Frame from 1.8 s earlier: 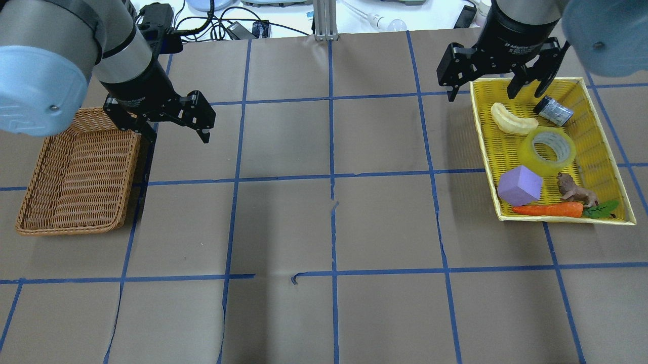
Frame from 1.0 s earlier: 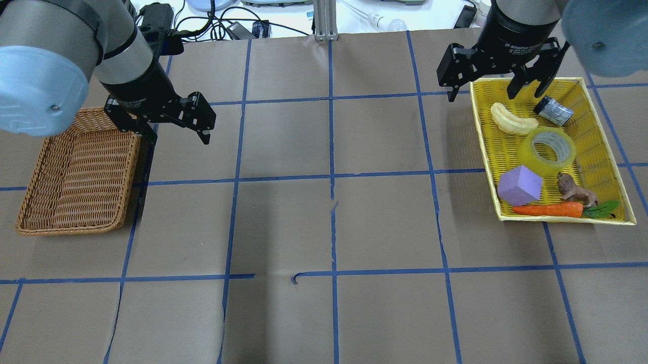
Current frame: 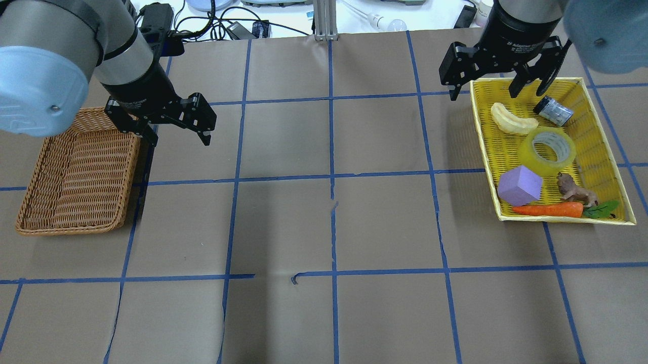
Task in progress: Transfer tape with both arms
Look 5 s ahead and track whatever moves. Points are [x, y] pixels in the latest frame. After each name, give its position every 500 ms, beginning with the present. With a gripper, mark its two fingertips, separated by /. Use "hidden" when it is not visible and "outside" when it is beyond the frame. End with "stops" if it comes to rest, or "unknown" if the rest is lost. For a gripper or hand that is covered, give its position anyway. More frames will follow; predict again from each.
yellow tape roll: [548, 151] [548, 151] [548, 151] [548, 151] [548, 151] [548, 151] [548, 151] [548, 150] [550, 144] [548, 118] [491, 97]
robot's right gripper: [454, 96]/[509, 93] [465, 95]/[520, 92] [471, 94]/[525, 91] [496, 89]/[549, 87] [547, 93]/[594, 86] [566, 113]/[601, 103] [560, 138]/[584, 129] [557, 145]/[573, 139] [565, 140]/[572, 137] [568, 107]/[576, 104] [509, 84]/[517, 82]

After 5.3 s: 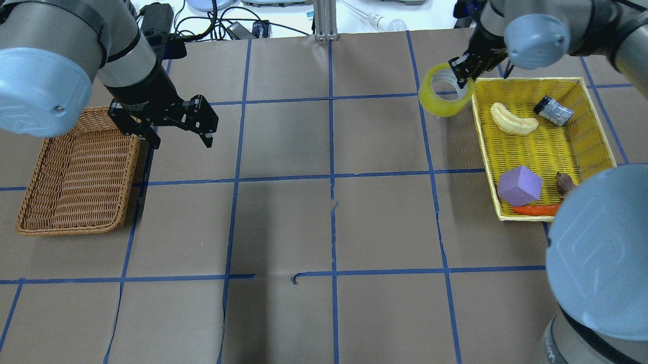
yellow tape roll: [445, 90] [402, 102] [359, 114] [337, 120] [337, 120] [337, 120] [337, 120] [337, 120] [337, 120] [336, 121] [330, 122]
robot's left gripper: [160, 145]/[208, 143] [159, 145]/[207, 143] [157, 145]/[205, 144] [156, 145]/[204, 144] [173, 127]/[218, 124] [222, 103]/[263, 99] [276, 101]/[312, 94] [294, 102]/[326, 96] [298, 122]/[328, 116] [303, 129]/[332, 122] [310, 129]/[318, 127]
robot's right gripper: [463, 83]/[471, 81] [386, 96]/[393, 95] [352, 112]/[360, 112] [340, 111]/[366, 109] [357, 93]/[396, 88] [430, 87]/[478, 82] [459, 104]/[512, 100] [455, 107]/[508, 104] stops

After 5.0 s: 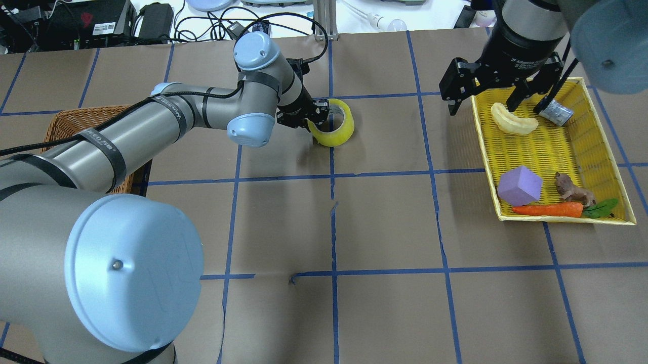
yellow tape roll: [331, 122] [313, 121] [234, 130] [147, 141] [91, 154] [81, 171] [81, 185] stops
robot's left gripper: [310, 129]/[318, 127] [286, 126]/[294, 124] [214, 120]/[223, 118] [117, 131]/[126, 129] [58, 162]/[67, 161] [50, 181]/[58, 181] [52, 181]/[68, 180] [32, 145]/[69, 143] [82, 104]/[124, 97] [155, 112]/[201, 106] [164, 123]/[212, 121]

